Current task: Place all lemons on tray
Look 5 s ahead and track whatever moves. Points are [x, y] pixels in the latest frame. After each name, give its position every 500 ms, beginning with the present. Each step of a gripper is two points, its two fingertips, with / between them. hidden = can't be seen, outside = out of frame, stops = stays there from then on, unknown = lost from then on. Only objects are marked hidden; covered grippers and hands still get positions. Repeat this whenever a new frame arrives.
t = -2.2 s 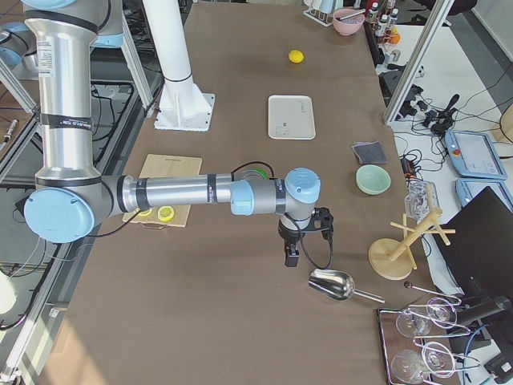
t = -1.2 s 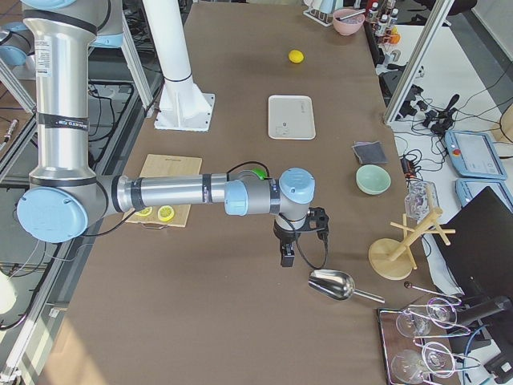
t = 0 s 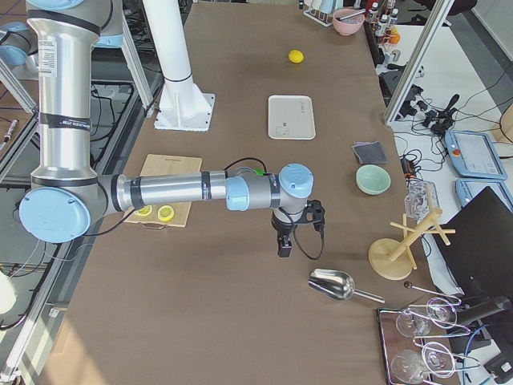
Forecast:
yellow lemon: [296, 56] [296, 56] [296, 56] [296, 56] [296, 56] [296, 57] [296, 57] [295, 65] [294, 75] [292, 89] [291, 105]
robot's left gripper: [301, 2]/[300, 8] [300, 20]/[297, 25] [299, 37]/[294, 42] [299, 46]/[293, 51] [297, 51]/[291, 56] [296, 54]/[290, 58] [294, 58]/[289, 62] [293, 60]/[291, 63] [290, 73]/[290, 75] [285, 91]/[285, 94] [284, 94]/[287, 99]
robot's right gripper: [277, 230]/[280, 255] [282, 212]/[285, 235] [281, 206]/[285, 228] [281, 206]/[284, 228] [280, 206]/[284, 229] [280, 206]/[284, 229] [280, 207]/[284, 229] [280, 207]/[283, 229] [280, 205]/[284, 228] stops

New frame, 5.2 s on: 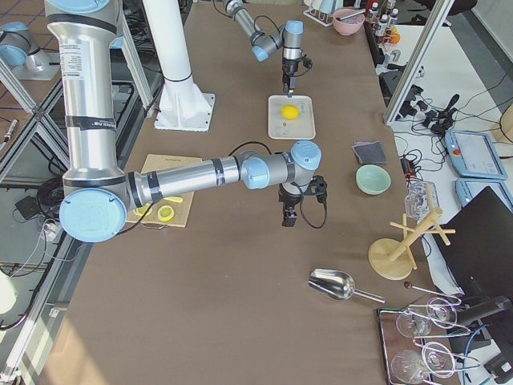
yellow lemon: [290, 112] hidden hidden hidden [291, 129] stops
green lime: hidden hidden [258, 175] [258, 175] [258, 175] [258, 175] [261, 169] [266, 156] [272, 144] [278, 134] [283, 125]
robot's left gripper: [284, 93]/[288, 97] [297, 74]/[301, 78] [308, 51]/[307, 56] [311, 40]/[310, 46] stops
robot's right gripper: [281, 202]/[285, 224] [283, 196]/[286, 217] [279, 176]/[278, 196] [267, 165]/[261, 182] [261, 160]/[254, 175] [261, 165]/[254, 179] [258, 168]/[254, 178] [259, 163]/[255, 171] [270, 137]/[267, 145] [282, 111]/[279, 119] [290, 103]/[288, 111]

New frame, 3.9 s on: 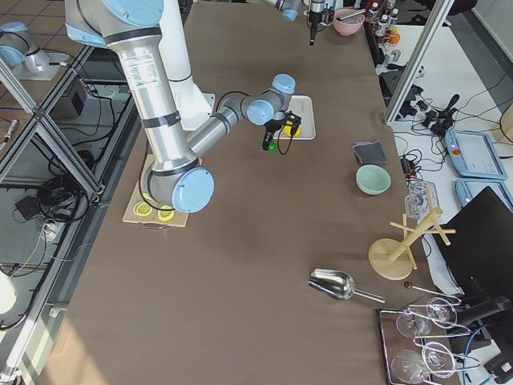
green lime: [270, 147] [276, 137] [282, 127] [288, 117] stops
robot's left gripper: [311, 40]/[309, 46] [310, 40]/[309, 46] [310, 40]/[309, 46] [310, 40]/[309, 46] [312, 38]/[311, 45] [314, 25]/[314, 31] [312, 4]/[311, 10] outside outside outside outside
robot's right gripper: [267, 144]/[264, 152] [278, 118]/[275, 126] [289, 103]/[287, 111] [290, 103]/[287, 115] [296, 106]/[292, 120] [304, 122]/[301, 137] [299, 151]/[299, 169] [274, 209]/[278, 234] [252, 244]/[252, 273] [249, 249]/[248, 278] [251, 247]/[250, 276]

